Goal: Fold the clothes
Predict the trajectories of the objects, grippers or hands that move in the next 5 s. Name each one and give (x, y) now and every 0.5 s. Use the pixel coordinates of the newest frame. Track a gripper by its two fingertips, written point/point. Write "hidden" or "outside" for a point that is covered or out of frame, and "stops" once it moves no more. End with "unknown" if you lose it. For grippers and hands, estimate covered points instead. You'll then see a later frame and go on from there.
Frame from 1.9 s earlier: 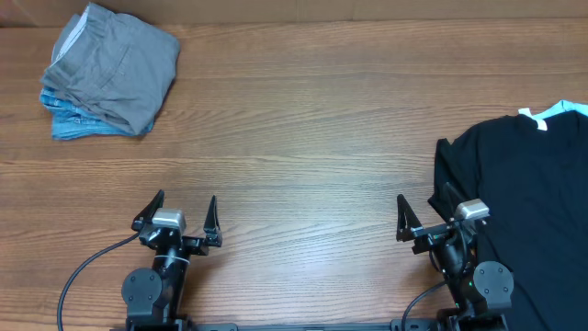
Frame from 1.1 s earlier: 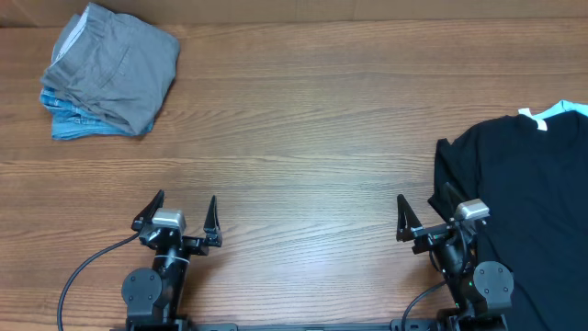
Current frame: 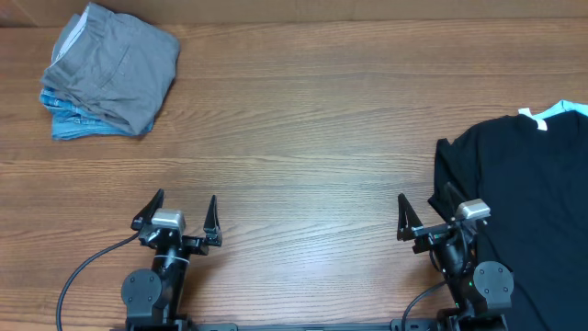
black t-shirt: (531, 216) (531, 216) (531, 216) (531, 216) (531, 216) (531, 215) (533, 206) (519, 184) (447, 183) (404, 182) (404, 182)
robot's left gripper: (162, 190)/(211, 195) (133, 185)/(189, 183) (127, 149)/(185, 145) (140, 155)/(194, 150) (140, 157)/(195, 152) (140, 157)/(195, 152) (140, 156)/(195, 152) (133, 153)/(189, 149) (89, 139)/(156, 131) (168, 128)/(223, 129) (252, 127)/(291, 135)
robot's right gripper: (401, 196)/(447, 186) (411, 187)/(457, 183) (412, 135)/(462, 142) (436, 137)/(470, 153) (438, 155)/(467, 168) (451, 160)/(456, 163) (488, 124)/(489, 124) (457, 49)/(457, 49) (254, 118)/(287, 104) (383, 51)/(429, 52) (413, 70)/(464, 74)

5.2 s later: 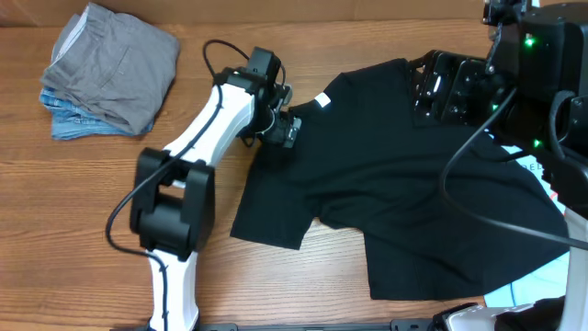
black t-shirt: (404, 182) (402, 182) (317, 180) (282, 179) (280, 180) (268, 174) (250, 164) stops
robot's left gripper: (257, 134)/(293, 142) (254, 148)/(255, 148) (136, 164)/(136, 164) (148, 114)/(171, 108) (248, 89)/(261, 95) (239, 99)/(239, 99) (169, 97)/(170, 97) (172, 43)/(184, 42) (157, 7)/(189, 12) (145, 24)/(179, 28) (145, 28)/(180, 33)
robot's right gripper: (412, 79)/(469, 83) (418, 88)/(475, 93) (418, 93)/(475, 98) (415, 103)/(456, 115) (407, 103)/(446, 116) (405, 111)/(447, 125) (395, 129)/(433, 145) (383, 172)/(409, 185) (370, 216)/(392, 227) (334, 239)/(360, 245) (353, 249)/(355, 249)

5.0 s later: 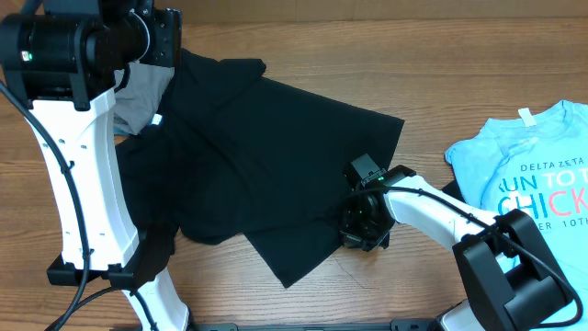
black t-shirt: (250, 164) (250, 164) (250, 164) (251, 165) (258, 166) (273, 169) (274, 169) (274, 169) (276, 171) (292, 186) (292, 186)
robot's left gripper: (145, 28)/(179, 32) (143, 32)/(182, 37) (141, 37)/(184, 42) (141, 38)/(185, 43) (141, 39)/(185, 44) (137, 39)/(189, 45) (120, 114)/(171, 113) (145, 218)/(167, 210) (159, 246)/(178, 236) (154, 249)/(183, 234) (155, 253)/(187, 236)
robot's right gripper: (351, 249)/(354, 249) (377, 227)/(389, 231) (320, 257)/(346, 258) (328, 251)/(340, 251) (382, 246)/(382, 246) (419, 215)/(435, 219) (391, 209)/(409, 214) (380, 239)/(398, 247) (387, 274)/(387, 274) (425, 274)/(426, 275) (423, 228)/(437, 238)

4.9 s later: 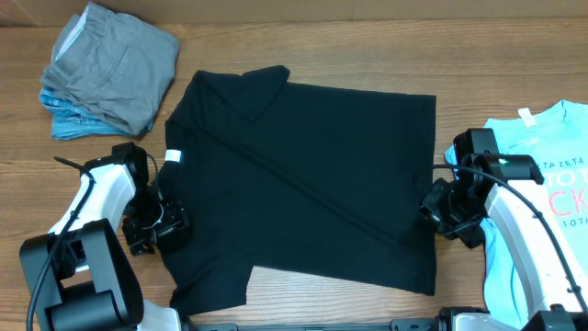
black t-shirt: (292, 186) (292, 186) (292, 186) (292, 186) (292, 186) (292, 186) (289, 174) (287, 167) (296, 161) (307, 159) (307, 159)
robot's left gripper: (154, 252)/(187, 235) (165, 251)/(193, 236) (162, 252)/(190, 238) (159, 231)/(183, 219) (184, 147)/(198, 144) (210, 130)/(221, 130) (211, 103)/(221, 101) (201, 106)/(226, 101) (169, 100)/(205, 96) (154, 149)/(188, 143) (153, 208)/(181, 196)
robot's right gripper: (424, 224)/(436, 234) (413, 249)/(427, 260) (411, 248)/(425, 259) (400, 224)/(411, 232) (396, 160)/(398, 162) (394, 162)/(396, 163) (392, 165)/(394, 167) (406, 150)/(409, 152) (438, 126)/(440, 128) (437, 101)/(451, 110) (447, 114)/(465, 126)

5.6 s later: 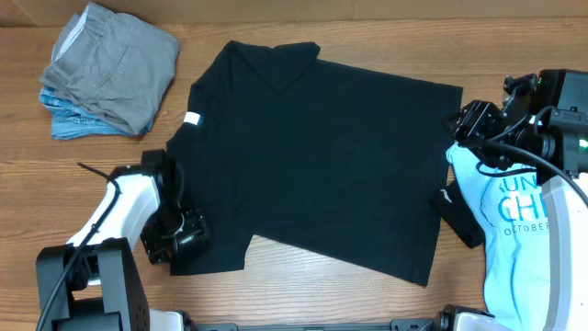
black t-shirt: (307, 159) (306, 163) (307, 163) (307, 163) (307, 163) (307, 163) (307, 160) (307, 152) (311, 144) (318, 137) (318, 135)
robot's left gripper: (170, 260)/(203, 242) (189, 256)/(194, 253) (188, 245)/(189, 244) (188, 244)/(190, 243) (187, 243)/(191, 242) (187, 243)/(191, 240) (189, 243)/(190, 242) (183, 223)/(183, 222) (188, 182)/(188, 182) (206, 155)/(209, 155) (207, 147)/(211, 146)
robot's right gripper: (443, 127)/(461, 140) (444, 131)/(463, 145) (430, 208)/(443, 220) (415, 259)/(431, 276) (412, 281)/(427, 298) (410, 290)/(422, 305) (415, 284)/(415, 284) (427, 256)/(427, 256) (428, 222)/(428, 222) (426, 196)/(426, 196) (426, 181)/(426, 181)

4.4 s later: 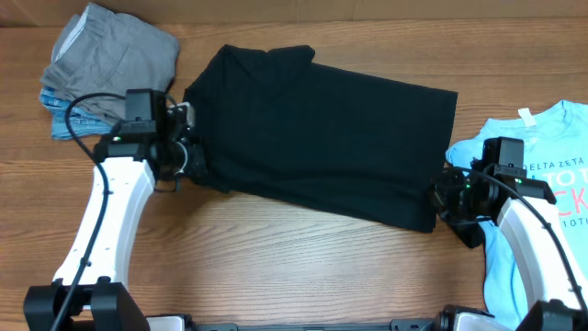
robot's left gripper: (202, 158)/(204, 158) (207, 149)/(211, 148) (199, 138)/(219, 138) (159, 155)/(194, 150) (166, 146)/(188, 147) (179, 133)/(180, 133) (164, 141)/(189, 143) (169, 146)/(195, 149) (177, 150)/(190, 153) (172, 137)/(172, 137) (154, 151)/(178, 156)
robot's right gripper: (426, 200)/(426, 200) (426, 184)/(426, 184) (425, 172)/(430, 180) (418, 190)/(431, 205) (414, 196)/(426, 207) (405, 190)/(416, 198) (414, 203)/(421, 208) stops

